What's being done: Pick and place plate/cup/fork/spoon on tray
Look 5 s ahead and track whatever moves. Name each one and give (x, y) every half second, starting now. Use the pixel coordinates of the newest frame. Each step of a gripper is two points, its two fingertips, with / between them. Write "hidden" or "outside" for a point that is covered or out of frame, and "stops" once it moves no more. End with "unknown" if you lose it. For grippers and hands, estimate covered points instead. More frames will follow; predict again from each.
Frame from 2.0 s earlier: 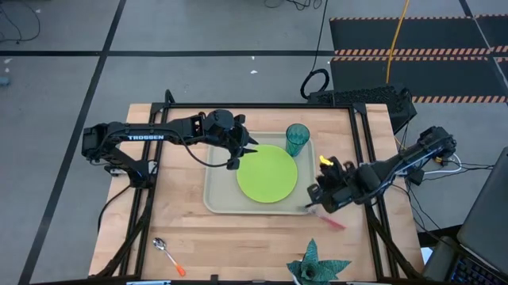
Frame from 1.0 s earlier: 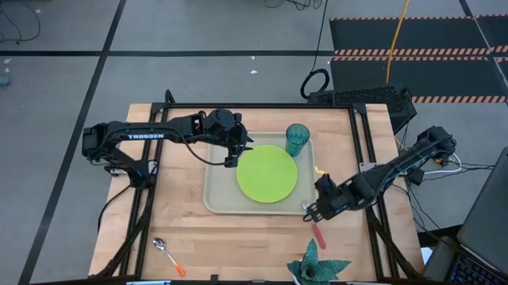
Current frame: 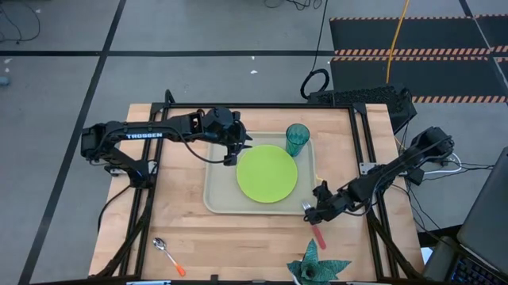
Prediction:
fork with pink handle: (315, 226) (317, 224) (319, 221) (315, 220) (305, 203) (297, 188) (290, 174) (282, 164) (270, 167) (259, 171) (260, 175)
robot's left gripper: (252, 140)/(252, 146) (252, 140)/(252, 146) (252, 140)/(252, 146) (252, 140)/(251, 146) (249, 140)/(249, 146) (248, 145)/(247, 151) (238, 149)/(235, 155) (237, 156)/(233, 163) (236, 163)/(232, 169) (240, 179)/(234, 183) (244, 178)/(238, 182)
robot's right gripper: (308, 220)/(317, 217) (307, 218)/(315, 214) (312, 214)/(314, 213) (309, 214)/(309, 214) (300, 198)/(300, 198) (294, 174)/(294, 174) (288, 164)/(288, 164) (278, 166)/(278, 166) (256, 172)/(256, 172) (250, 174)/(250, 174) (251, 180)/(251, 180)

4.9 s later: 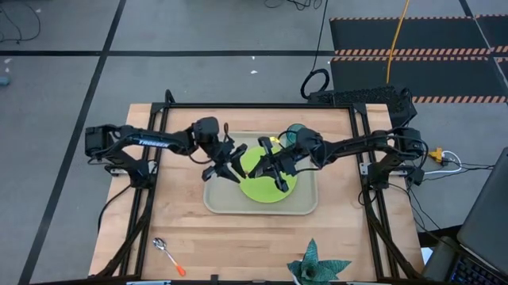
fork with pink handle: (258, 173) (267, 184) (264, 185) (256, 180) (256, 180) (256, 173) (251, 159) (247, 145) (231, 128) (221, 130) (220, 152)
robot's left gripper: (245, 178)/(240, 182) (237, 185)/(230, 188) (245, 179)/(239, 183) (247, 182)/(242, 186) (244, 183)/(241, 186) (248, 178)/(245, 181) (250, 169)/(247, 172) (243, 152)/(243, 155) (222, 139)/(225, 141) (214, 149)/(217, 150) (216, 167)/(219, 167)
robot's right gripper: (250, 177)/(250, 177) (259, 189)/(259, 189) (257, 189)/(257, 189) (249, 180)/(249, 180) (250, 180)/(250, 180) (251, 179)/(250, 176) (251, 179)/(246, 167) (258, 158)/(256, 144) (273, 133)/(277, 119) (280, 127)/(284, 115) (288, 125)/(293, 114)

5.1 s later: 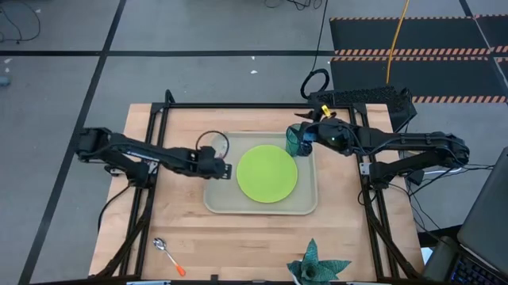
fork with pink handle: (221, 158) (222, 170) (216, 173) (222, 175) stops
robot's left gripper: (219, 171)/(222, 171) (219, 184)/(222, 184) (212, 186)/(216, 186) (216, 187)/(220, 188) (216, 191)/(224, 192) (225, 181)/(234, 181) (225, 172)/(233, 174) (222, 171)/(231, 173) (219, 173)/(227, 174) (217, 173)/(226, 174) (213, 172)/(222, 173)
robot's right gripper: (290, 127)/(295, 115) (299, 133)/(304, 122) (308, 135)/(313, 123) (308, 140)/(312, 128) stops

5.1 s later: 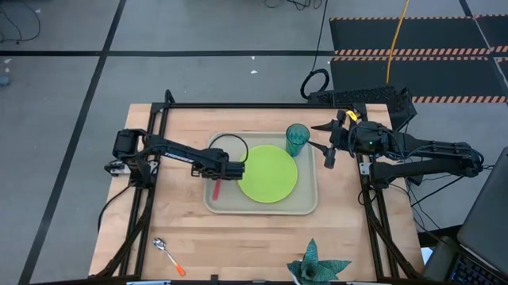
robot's left gripper: (213, 172)/(222, 173) (213, 167)/(222, 167) (226, 157)/(234, 160) (223, 154)/(231, 157) (219, 154)/(227, 157) (220, 154)/(229, 157) (220, 154)/(228, 156) (218, 151)/(227, 154) (217, 151)/(225, 154) (215, 151)/(224, 154) (220, 148)/(228, 151)

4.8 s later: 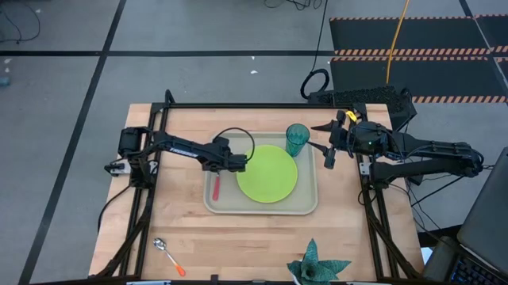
robot's left gripper: (216, 151)/(224, 154) (224, 144)/(233, 148) (225, 155)/(233, 159) (224, 164)/(232, 167) (222, 159)/(230, 163) (222, 164)/(230, 166) (221, 163)/(229, 165) (221, 162)/(229, 164) (217, 165)/(225, 167) (217, 159)/(225, 161) (220, 157)/(228, 158)

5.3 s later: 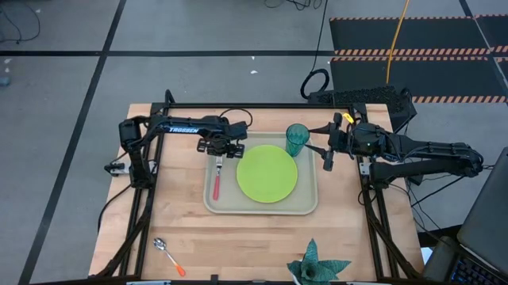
robot's left gripper: (219, 155)/(228, 156) (219, 154)/(228, 155) (220, 153)/(228, 154) (222, 152)/(230, 154) (220, 152)/(229, 153) (217, 152)/(226, 154) (218, 152)/(227, 153) (214, 172)/(223, 175) (197, 215)/(208, 215) (192, 260)/(203, 258) (175, 263)/(186, 261)

